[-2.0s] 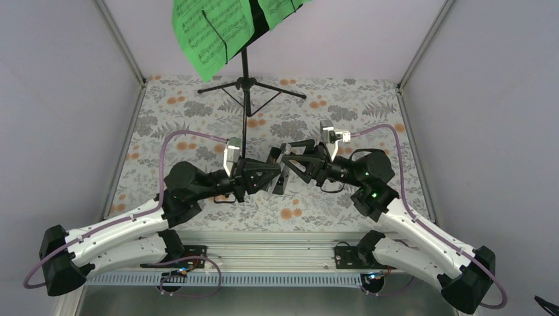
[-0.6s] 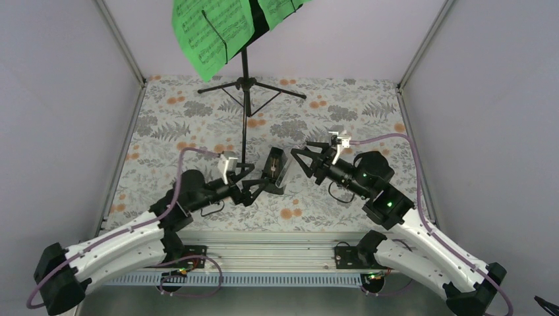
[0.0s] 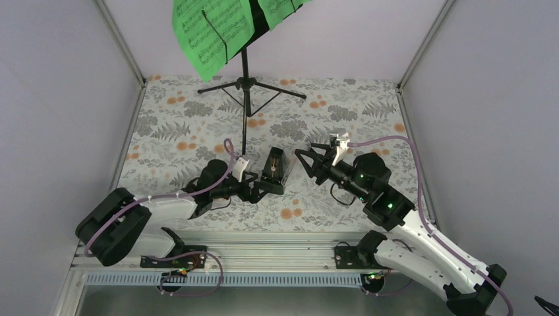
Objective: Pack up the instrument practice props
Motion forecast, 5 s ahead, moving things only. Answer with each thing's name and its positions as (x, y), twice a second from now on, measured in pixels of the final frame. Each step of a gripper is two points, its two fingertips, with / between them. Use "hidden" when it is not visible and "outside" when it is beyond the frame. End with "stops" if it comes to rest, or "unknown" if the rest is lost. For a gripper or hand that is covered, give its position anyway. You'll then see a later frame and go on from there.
robot's left gripper: (258, 176)/(272, 187) (263, 178)/(275, 190) (282, 190)/(291, 203) (263, 162)/(275, 176) (262, 159)/(276, 171) (262, 160)/(276, 172) (261, 162)/(275, 174) stops
robot's right gripper: (297, 150)/(306, 145) (298, 151)/(307, 146) (301, 158)/(310, 154) (294, 165)/(304, 160) (293, 168)/(304, 163) (291, 165)/(303, 161) (288, 166)/(299, 161) stops

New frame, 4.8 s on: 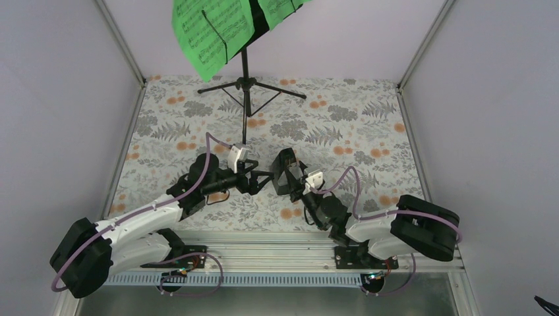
robot's left gripper: (258, 163)/(273, 174) (257, 164)/(272, 175) (257, 164)/(272, 175) (257, 164)/(272, 175) (257, 164)/(272, 175) (257, 164)/(272, 175) (257, 164)/(272, 175) (252, 160)/(268, 172) (268, 143)/(283, 161) (282, 137)/(294, 159) (287, 148)/(292, 161)
robot's right gripper: (286, 168)/(298, 163) (284, 170)/(300, 164) (279, 172)/(304, 162) (278, 167)/(304, 157) (279, 156)/(306, 148) (276, 149)/(303, 141) (271, 138)/(299, 130) (279, 131)/(308, 123) (293, 159)/(318, 151) (304, 161)/(328, 155) (307, 161)/(331, 155)

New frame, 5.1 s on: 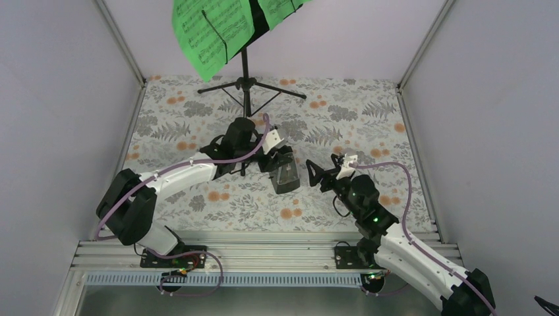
clear plastic metronome cover: (286, 169) (283, 166) (293, 171) (294, 171) (293, 169) (290, 162) (289, 161) stops
robot's left gripper: (286, 148)/(291, 160) (278, 145)/(287, 154) (278, 157)/(300, 164) (267, 147)/(293, 157) (255, 141)/(281, 150) (252, 141)/(277, 150) (271, 138)/(295, 149) (277, 136)/(300, 145) (281, 139)/(297, 145) stops
robot's right gripper: (308, 160)/(332, 155) (310, 161)/(333, 156) (309, 164)/(332, 161) (301, 186)/(314, 184) (290, 191)/(299, 190) (300, 174)/(314, 173) (286, 185)/(308, 177) (285, 188)/(307, 181) (281, 187)/(304, 180) (278, 182)/(302, 177) (281, 180)/(296, 176)

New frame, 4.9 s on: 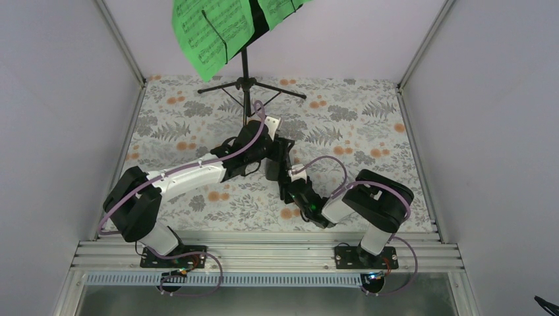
black pyramid metronome: (279, 161) (280, 161) (281, 161) (281, 161) (282, 162) (292, 164) (328, 153) (338, 152) (347, 151) stops
clear plastic metronome cover: (286, 158) (287, 158) (287, 158) (287, 158) (288, 159) (298, 162) (332, 149) (341, 148) (349, 148) (349, 148) hidden
robot's left gripper: (279, 137)/(294, 143) (277, 138)/(296, 145) (245, 124)/(270, 134) (223, 120)/(245, 131) (218, 128)/(239, 137) (218, 132)/(238, 141) (211, 133)/(232, 140) (201, 133)/(224, 137) (178, 106)/(207, 113) (150, 114)/(186, 117) (157, 118)/(191, 122)
robot's right gripper: (280, 180)/(296, 176) (281, 182)/(301, 176) (292, 169)/(314, 161) (275, 134)/(287, 117) (273, 150)/(279, 138) (285, 145)/(295, 138) (334, 129)/(349, 129) (346, 121)/(372, 127) (304, 101)/(324, 94) (244, 74)/(258, 64) (236, 67)/(238, 65)

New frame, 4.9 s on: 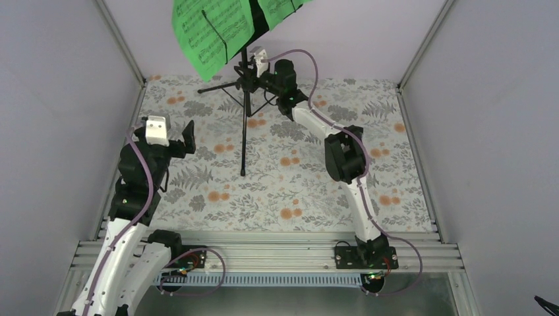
black tripod music stand: (246, 77) (261, 81) (295, 81) (314, 80) (314, 80) (314, 80) (314, 80) (314, 80) (310, 82) (293, 84) (291, 84)
green sheet music page: (211, 33) (227, 37) (262, 36) (285, 36) (286, 36) (286, 36) (286, 36) (285, 35) (280, 36) (237, 38) (233, 38)
green sheet music page: (283, 10) (306, 16) (352, 21) (377, 23) (377, 23) (377, 23) (377, 23) (376, 22) (371, 22) (337, 18) (334, 18)
robot's left gripper: (158, 118)/(192, 121) (155, 118)/(189, 122) (155, 119)/(190, 123) (158, 120)/(192, 123) (178, 109)/(208, 118) (211, 82)/(227, 100) (248, 58)/(260, 74) (263, 56)/(265, 59) (259, 60)/(260, 60) (220, 72)/(220, 72) (220, 70)/(220, 70)
robot's right gripper: (236, 68)/(239, 64) (252, 73)/(256, 72) (292, 77)/(297, 77) (305, 78)/(320, 80) (291, 96)/(318, 91) (313, 97)/(341, 86) (286, 55)/(302, 44) (282, 40)/(287, 36) (280, 46)/(281, 45) (271, 53)/(272, 53) (272, 53)/(272, 52)

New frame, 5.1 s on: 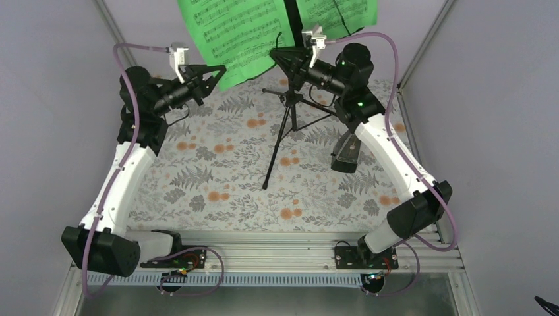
green sheet music page: (237, 38) (257, 38) (266, 38) (269, 47) (240, 94) (213, 132) (201, 140) (207, 144) stops
green sheet music page: (337, 18) (353, 21) (360, 23) (360, 23) (360, 23) (360, 23) (360, 23) (360, 24) (360, 24) (360, 24) (354, 28)
robot's left gripper: (223, 67)/(224, 68) (243, 61)/(245, 62) (239, 61)/(248, 65) (234, 64)/(234, 65) (203, 96)/(204, 96) (200, 154)/(200, 154) (200, 164)/(201, 163) (170, 155)/(190, 141) (136, 111)/(165, 103) (143, 112)/(170, 109) (148, 111)/(167, 109)
robot's right gripper: (273, 51)/(274, 51) (285, 45)/(285, 45) (285, 46)/(286, 45) (286, 46)/(286, 45) (286, 46)/(287, 46) (286, 48)/(288, 46) (286, 56)/(303, 36) (304, 83)/(328, 61) (302, 114)/(325, 107) (296, 112)/(314, 99) (298, 110)/(308, 100)

